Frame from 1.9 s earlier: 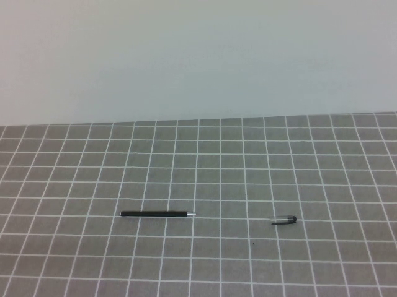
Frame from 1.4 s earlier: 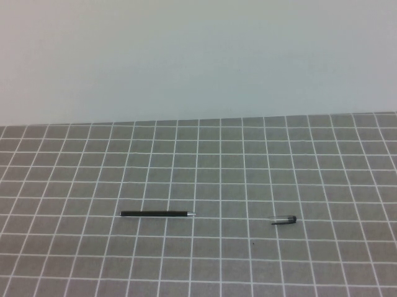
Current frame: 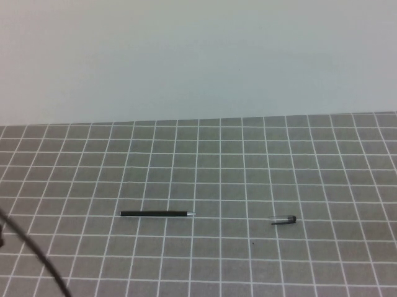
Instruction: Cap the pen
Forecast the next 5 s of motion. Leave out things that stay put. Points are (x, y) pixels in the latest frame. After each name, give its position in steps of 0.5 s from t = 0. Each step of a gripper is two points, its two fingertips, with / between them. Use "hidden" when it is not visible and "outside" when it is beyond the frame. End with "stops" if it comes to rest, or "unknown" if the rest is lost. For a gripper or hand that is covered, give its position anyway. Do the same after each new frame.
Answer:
clear pen cap with black clip: (283, 220) (283, 220) (283, 220) (283, 220) (283, 220) (283, 220) (283, 220) (283, 220) (287, 220) (298, 220) (317, 216)
left gripper: outside outside outside (130, 246)/(157, 230) (119, 254)/(149, 237) (121, 249)/(150, 231) (122, 248)/(150, 230) (122, 247)/(150, 228) (123, 246)/(150, 226) (122, 244)/(148, 224) (110, 246)/(132, 227)
right gripper: outside outside outside (396, 238)/(368, 209) (337, 232)/(313, 208) (320, 231)/(300, 214) (318, 236)/(299, 221) (316, 242)/(298, 229) (318, 244)/(301, 230) (328, 240)/(312, 223) (347, 236)/(333, 221)

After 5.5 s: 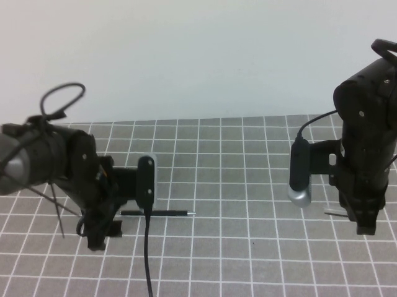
black pen: (158, 214) (158, 214) (157, 218) (156, 229) (155, 239) (153, 249) (153, 256) (153, 256) (153, 256) (153, 256) (151, 243)
clear pen cap with black clip: (337, 213) (337, 214) (336, 213) (332, 209) (329, 205) (324, 208) (321, 210) (321, 210) (319, 208) (317, 206) (324, 214)
left gripper: (97, 248)/(116, 230) (99, 247)/(118, 228) (100, 247)/(119, 226) (100, 247)/(119, 225) (100, 248)/(119, 224) (99, 256)/(119, 234) (97, 262)/(118, 242) (95, 265)/(117, 245) (94, 269)/(117, 253) (93, 274)/(117, 260) (90, 263)/(115, 244)
right gripper: (367, 233)/(354, 218) (367, 233)/(355, 219) (366, 233)/(353, 218) (362, 231)/(349, 215) (358, 228)/(345, 212) (354, 231)/(341, 215) (351, 233)/(338, 218) (350, 232)/(337, 217) (348, 231)/(335, 216) (346, 230)/(333, 214) (353, 234)/(340, 221)

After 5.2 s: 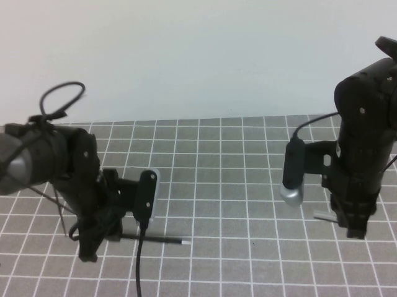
black pen: (150, 238) (156, 226) (161, 213) (169, 208) (182, 183) (182, 208) (183, 223) (193, 235) (196, 234) (196, 228) (196, 231)
clear pen cap with black clip: (327, 217) (315, 217) (303, 217) (297, 215) (310, 278) (291, 244) (276, 249) (265, 263) (259, 265) stops
left gripper: (89, 259)/(114, 237) (100, 232)/(118, 217) (110, 206)/(122, 198) (127, 198)/(133, 190) (136, 171)/(140, 161) (138, 194)/(142, 183) (140, 208)/(145, 197) (151, 217)/(156, 206) (154, 218)/(159, 207) stops
right gripper: (356, 236)/(343, 223) (349, 235)/(332, 225) (342, 234)/(322, 227) (332, 231)/(316, 227) (343, 289)/(328, 290) (339, 262)/(310, 258) (331, 271)/(296, 265) (319, 286)/(286, 280) (315, 287)/(281, 282) stops

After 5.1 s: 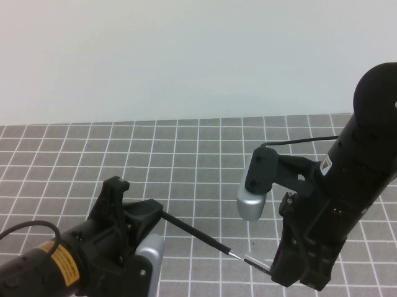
black pen: (195, 232) (195, 231) (195, 231) (196, 223) (201, 226) (205, 235) (197, 235) (200, 229) (199, 231) stops
left gripper: (154, 216)/(159, 205) (154, 215)/(159, 204) (154, 215)/(159, 204) (156, 209)/(160, 197) (160, 210)/(165, 199) (164, 217)/(169, 206) (158, 218)/(162, 207) (159, 213)/(163, 201) (158, 214)/(163, 203) stops

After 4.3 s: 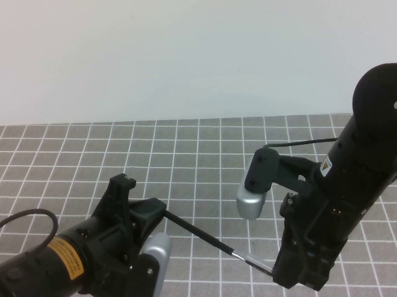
black pen: (198, 233) (198, 232) (197, 232) (197, 232) (197, 231) (200, 226) (207, 230) (212, 234) (209, 234) (195, 230) (202, 228)
clear pen cap with black clip: (261, 265) (258, 266) (256, 268) (254, 269) (251, 263) (250, 257) (253, 257) (255, 258) (250, 257) (233, 238) (239, 238)
left gripper: (158, 215)/(163, 204) (158, 216)/(162, 204) (157, 216)/(161, 205) (156, 216)/(161, 205) (156, 216)/(161, 205) (159, 210)/(164, 199) (169, 217)/(174, 205) (177, 222)/(182, 211) (183, 228)/(188, 217) (214, 254)/(218, 244) (202, 235)/(206, 218)
right gripper: (313, 288)/(283, 284) (310, 288)/(280, 285) (307, 287)/(277, 286) (304, 287)/(274, 287) (305, 283)/(272, 282) (306, 276)/(271, 275) (308, 276)/(274, 274) (309, 276)/(276, 275) (300, 273)/(271, 274) (283, 252)/(252, 250) (286, 252)/(259, 250)

